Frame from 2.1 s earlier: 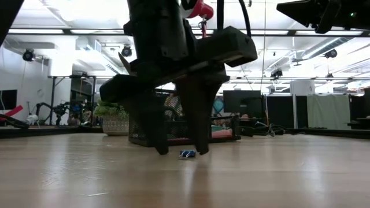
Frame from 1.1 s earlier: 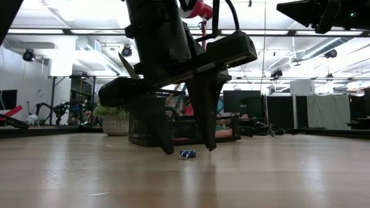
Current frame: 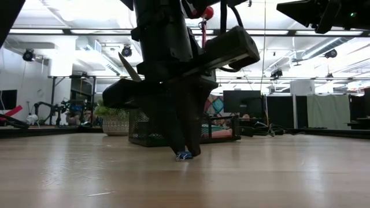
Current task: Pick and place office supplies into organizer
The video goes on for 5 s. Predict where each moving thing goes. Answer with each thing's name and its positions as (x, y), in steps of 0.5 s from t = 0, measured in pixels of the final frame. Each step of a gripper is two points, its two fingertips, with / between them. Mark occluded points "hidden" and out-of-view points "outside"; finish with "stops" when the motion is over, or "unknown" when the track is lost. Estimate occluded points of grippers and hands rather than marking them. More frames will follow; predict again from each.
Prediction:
blue binder clip: (184, 156) (162, 153) (158, 148) (201, 118) (194, 109) (187, 105) (174, 106) (169, 112) (156, 133) stops
robot's left gripper: (180, 169)/(189, 167) (170, 154)/(177, 153) (163, 148)/(170, 147) (202, 118)/(209, 115) (207, 98)/(211, 97) (188, 100)/(191, 101) (173, 99)/(175, 101) (169, 104)/(171, 106) (168, 102)/(173, 107) (240, 65)/(245, 66) (255, 0)/(255, 0)

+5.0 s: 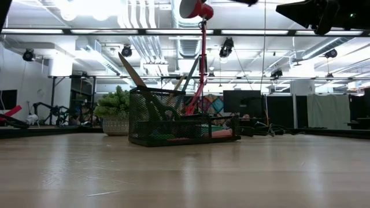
robot's left gripper: (255, 0)/(255, 0) (168, 10)/(168, 10) (103, 29)/(103, 29) (90, 44)/(90, 44) (83, 46)/(83, 46) (83, 44)/(83, 44) (79, 41)/(79, 41) stops
robot's right gripper: (275, 10)/(275, 9) (274, 12)/(274, 11) (275, 11)/(275, 10) (277, 1)/(277, 1) (274, 21)/(274, 22) (296, 43)/(295, 43) (300, 45)/(300, 45) stops

